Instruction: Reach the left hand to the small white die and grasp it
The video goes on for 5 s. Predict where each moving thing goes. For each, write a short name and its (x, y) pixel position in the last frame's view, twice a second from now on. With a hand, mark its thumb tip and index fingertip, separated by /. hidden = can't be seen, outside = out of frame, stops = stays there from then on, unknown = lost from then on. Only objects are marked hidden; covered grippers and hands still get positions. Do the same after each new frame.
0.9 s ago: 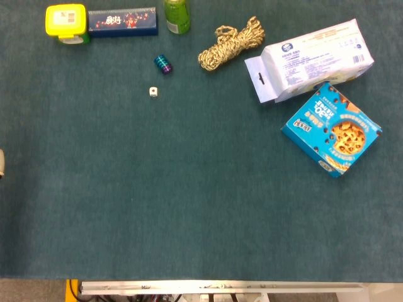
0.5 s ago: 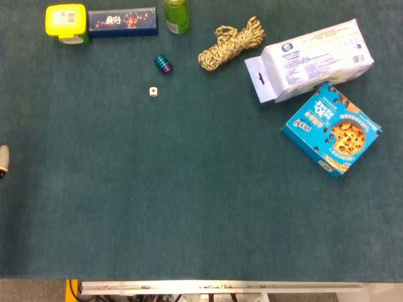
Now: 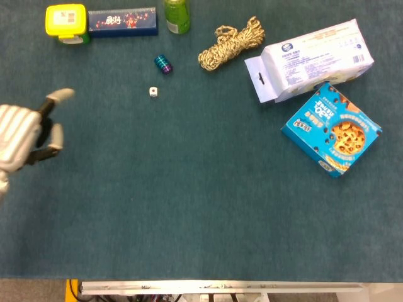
small white die: (153, 92) (153, 92) (153, 92) (153, 92) (153, 92) (155, 99) (153, 103) (153, 104) (154, 106) (153, 111) (153, 114)
left hand: (57, 125)/(72, 93) (116, 115)/(135, 94) (137, 104)/(152, 84) (147, 102)/(159, 82) (145, 102)/(156, 84) (146, 111)/(157, 93) (144, 117)/(157, 98) (142, 114)/(154, 94) (143, 117)/(155, 97) (139, 126)/(152, 107) (137, 133)/(150, 113)

